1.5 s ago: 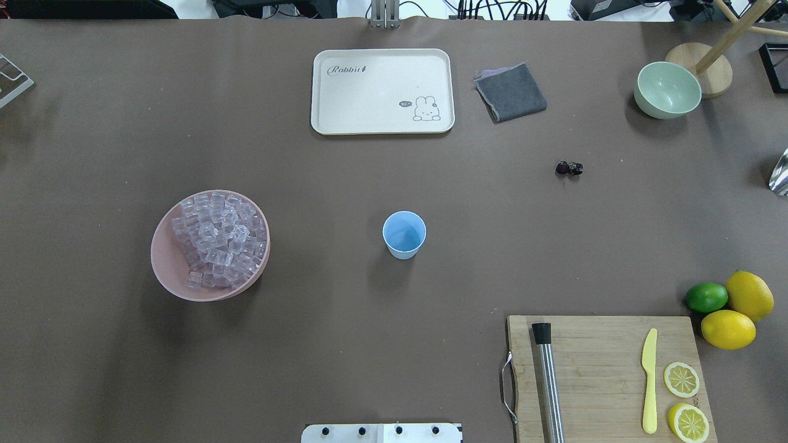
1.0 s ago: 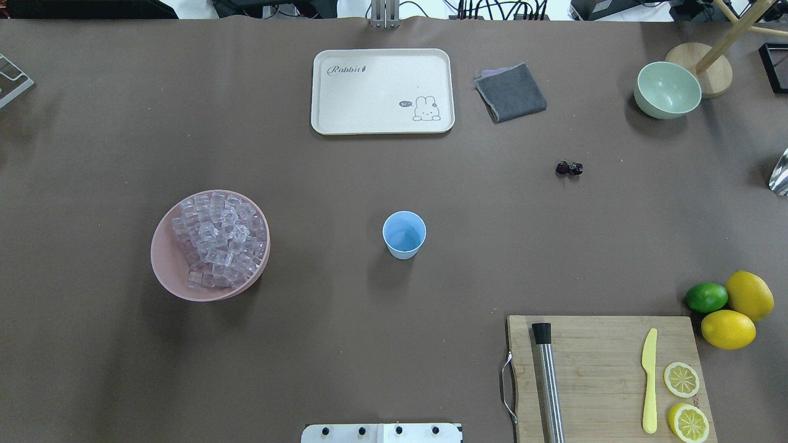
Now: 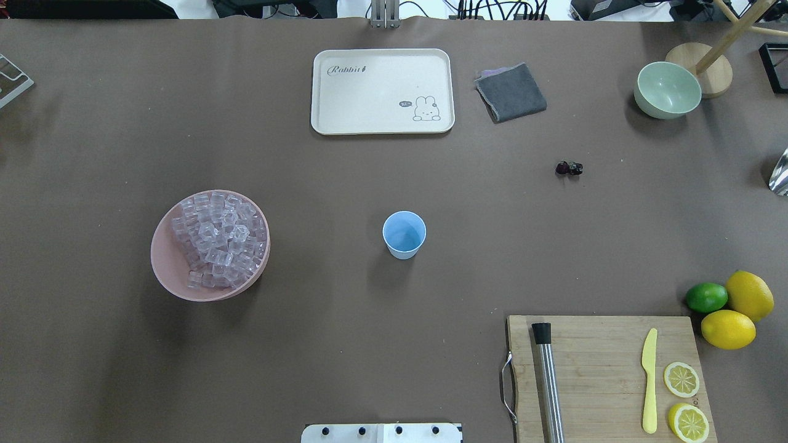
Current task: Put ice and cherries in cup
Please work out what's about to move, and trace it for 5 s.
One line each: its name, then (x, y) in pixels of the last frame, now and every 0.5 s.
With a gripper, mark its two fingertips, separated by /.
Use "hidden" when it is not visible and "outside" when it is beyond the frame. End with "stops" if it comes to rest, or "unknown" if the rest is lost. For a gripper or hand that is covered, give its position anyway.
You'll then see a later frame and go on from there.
robot's left gripper: outside outside outside outside (71, 175)/(118, 167) (137, 187)/(188, 176) (173, 221)/(223, 213) (175, 229)/(224, 222) (186, 239)/(235, 234) (192, 250)/(241, 249) (190, 250)/(238, 253)

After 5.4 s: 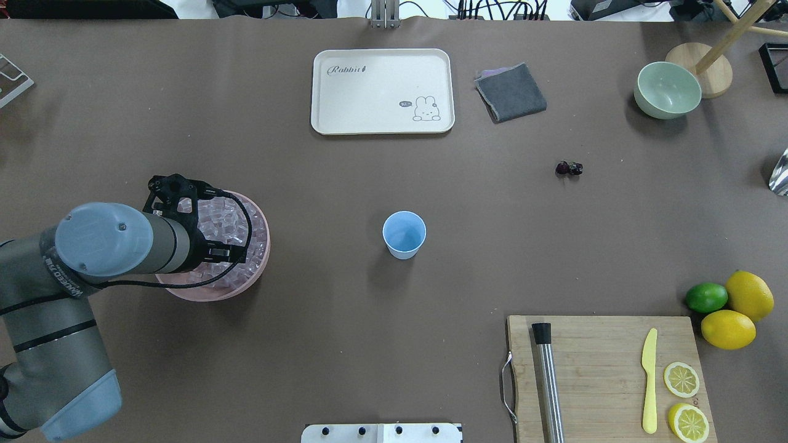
robot's left gripper: (189, 249)/(237, 255) (189, 250)/(236, 257) (197, 254)/(234, 259) (205, 259)/(233, 264) (213, 261)/(228, 263) (215, 259)/(229, 262) (216, 256)/(231, 259) (225, 250)/(240, 252) (281, 229)/(296, 229) (338, 217)/(353, 215) (383, 223)/(397, 219)

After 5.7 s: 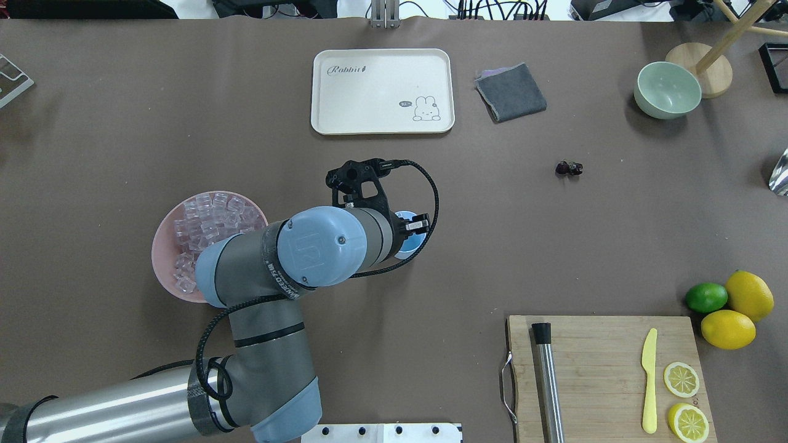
robot's left gripper: (396, 230)/(411, 227) (396, 232)/(414, 228) (372, 234)/(391, 232) (262, 244)/(283, 248) (182, 245)/(204, 255) (169, 251)/(193, 265) (178, 263)/(201, 278) (179, 270)/(202, 285) (180, 272)/(200, 286) (185, 273)/(197, 281) (221, 259)/(234, 265)

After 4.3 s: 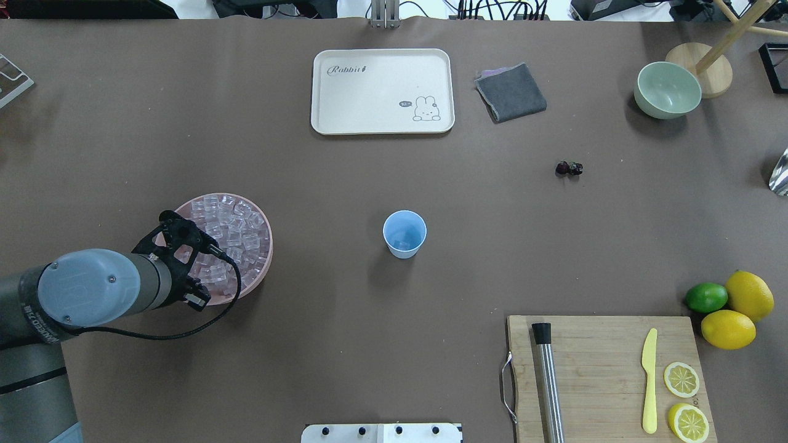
clear ice cube: hidden hidden hidden (341, 239) (381, 228) (396, 231) (399, 237) stops
robot's left gripper: (184, 274)/(197, 283) (196, 265)/(208, 272) (268, 248)/(282, 251) (338, 232)/(351, 230) (383, 217)/(396, 212) (388, 218)/(409, 210) (361, 224)/(408, 211) (268, 242)/(322, 242) (205, 247)/(259, 253) (197, 253)/(246, 258) (197, 260)/(235, 264)

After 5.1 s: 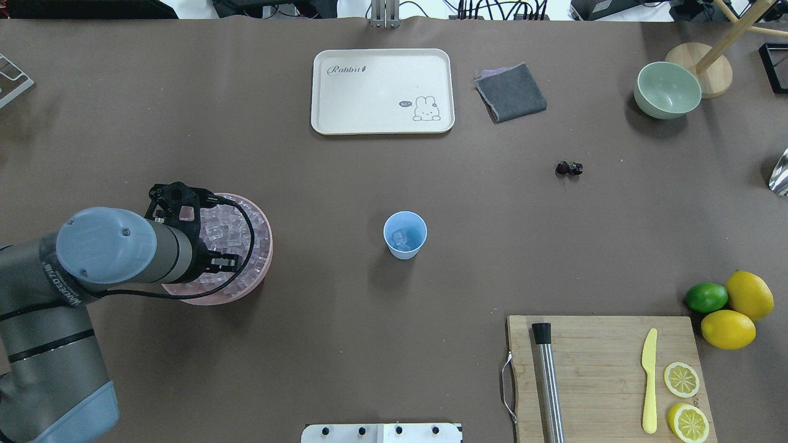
robot's left gripper: (198, 262)/(233, 265) (201, 275)/(234, 279) (207, 282)/(231, 285) (210, 280)/(229, 283) (210, 278)/(232, 281) (214, 278)/(227, 280) (220, 263)/(232, 265) (282, 241)/(295, 240) (342, 230)/(354, 227) (382, 222)/(394, 218) (396, 224)/(408, 220)

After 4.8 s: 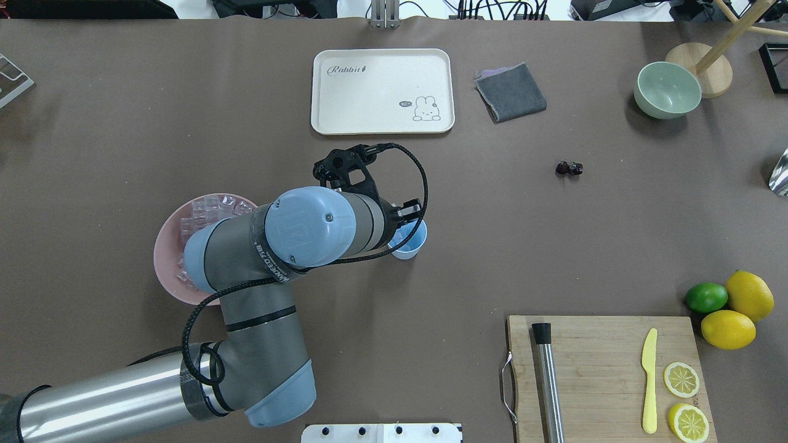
robot's left gripper: (392, 223)/(404, 219) (399, 226)/(413, 221) (384, 230)/(424, 216) (337, 233)/(386, 221) (235, 206)/(289, 206) (83, 161)/(138, 174) outside outside outside outside outside
robot's right gripper: outside outside outside outside (764, 135)/outside (683, 127)/(732, 130) (605, 144)/(654, 148) (579, 163)/(627, 164) (575, 183)/(621, 174) (559, 176)/(601, 164) (558, 166)/(587, 147)

